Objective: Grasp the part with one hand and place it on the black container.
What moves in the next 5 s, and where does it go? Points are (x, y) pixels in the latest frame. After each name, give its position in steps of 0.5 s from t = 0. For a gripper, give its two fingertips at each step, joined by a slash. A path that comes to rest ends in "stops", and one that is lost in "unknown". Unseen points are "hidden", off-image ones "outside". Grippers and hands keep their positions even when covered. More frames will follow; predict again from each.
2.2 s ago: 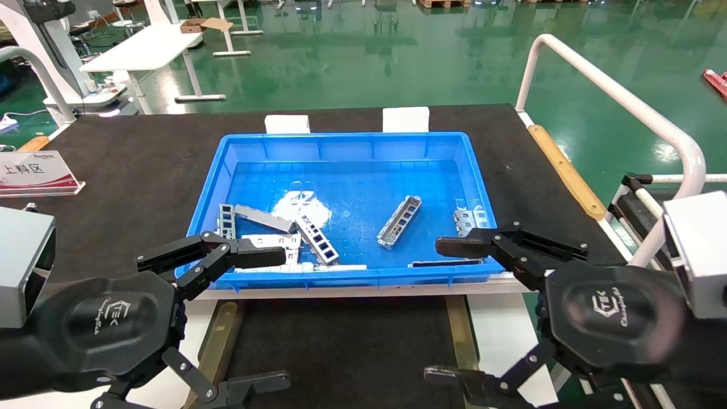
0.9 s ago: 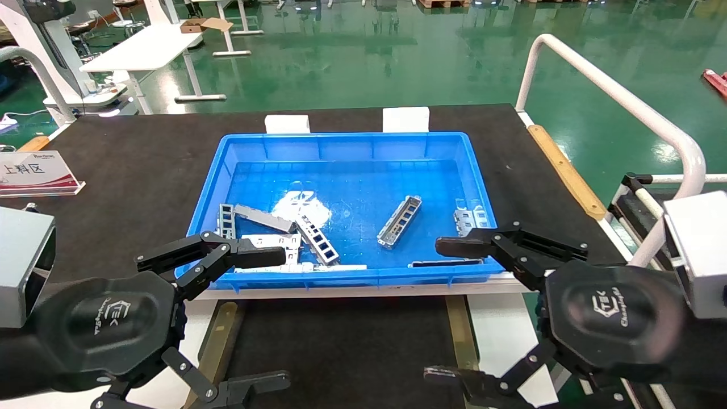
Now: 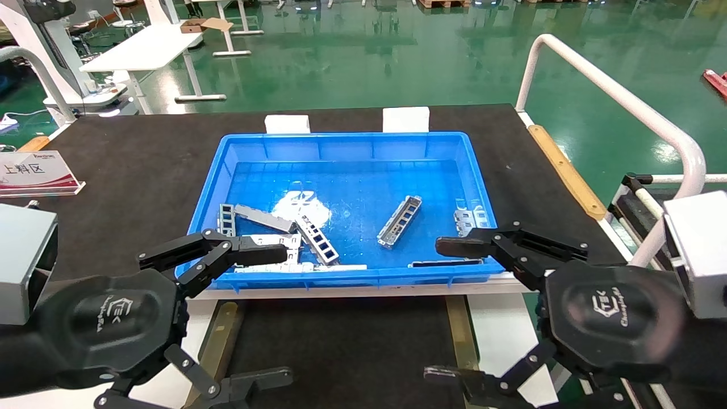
robot's left gripper: (283, 363)/(280, 266) (321, 336)/(311, 254) (368, 270)/(349, 214) (406, 220)/(381, 179) (425, 208)/(399, 171) (427, 212)/(400, 177) (424, 213)/(396, 183) (415, 223)/(386, 195) (404, 229)/(374, 204) (399, 233)/(369, 209) (396, 235)/(369, 214)

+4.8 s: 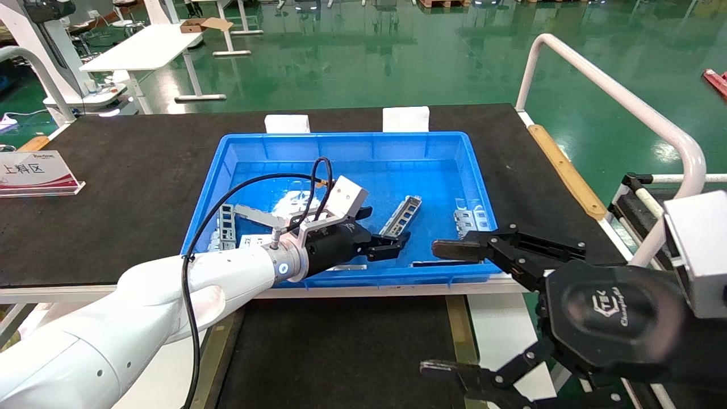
slotted metal bracket: (399, 222) (399, 222) (399, 212) (403, 181) (414, 168) (429, 172) (437, 191) (418, 273) (400, 355) (382, 393) (363, 366)
robot's left gripper: (397, 234)/(368, 212) (394, 234)/(372, 218) (393, 223)/(383, 216) (406, 190)/(398, 184) (418, 176)/(409, 170) (422, 185)/(414, 179) (429, 207)/(421, 199) (420, 316)/(416, 303) (377, 403)/(373, 390) (367, 406)/(361, 398) (344, 375)/(337, 372)
robot's right gripper: (471, 361)/(472, 265) (462, 345)/(463, 275) (454, 322)/(455, 292) (453, 310)/(453, 303) stops

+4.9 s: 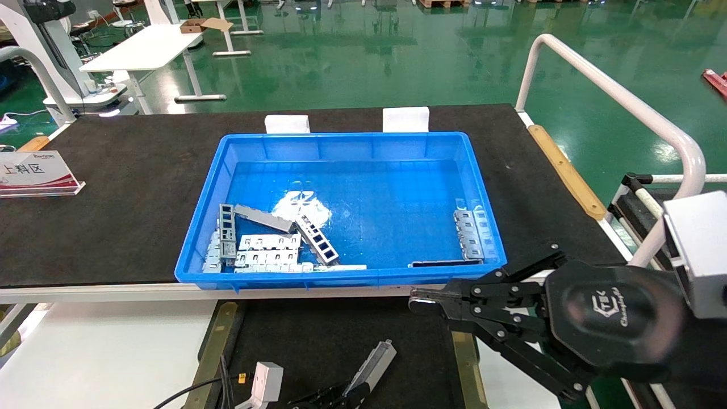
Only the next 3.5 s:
slotted metal bracket: (369, 370) (338, 350) (331, 342) (331, 341) (333, 342) (337, 348) stops
robot's left gripper: (351, 381)/(344, 377) (326, 363)/(319, 362) (322, 356)/(314, 356) (329, 352)/(322, 354) (330, 355)/(322, 357) (336, 360)/(323, 362) (342, 373)/(319, 366) (333, 399)/(307, 375)
robot's right gripper: (453, 309)/(453, 304) (453, 309)/(453, 304) (453, 309)/(453, 304) (453, 309)/(453, 304) (453, 310)/(453, 302) (454, 323)/(456, 291) (463, 346)/(464, 273) (471, 361)/(472, 265)

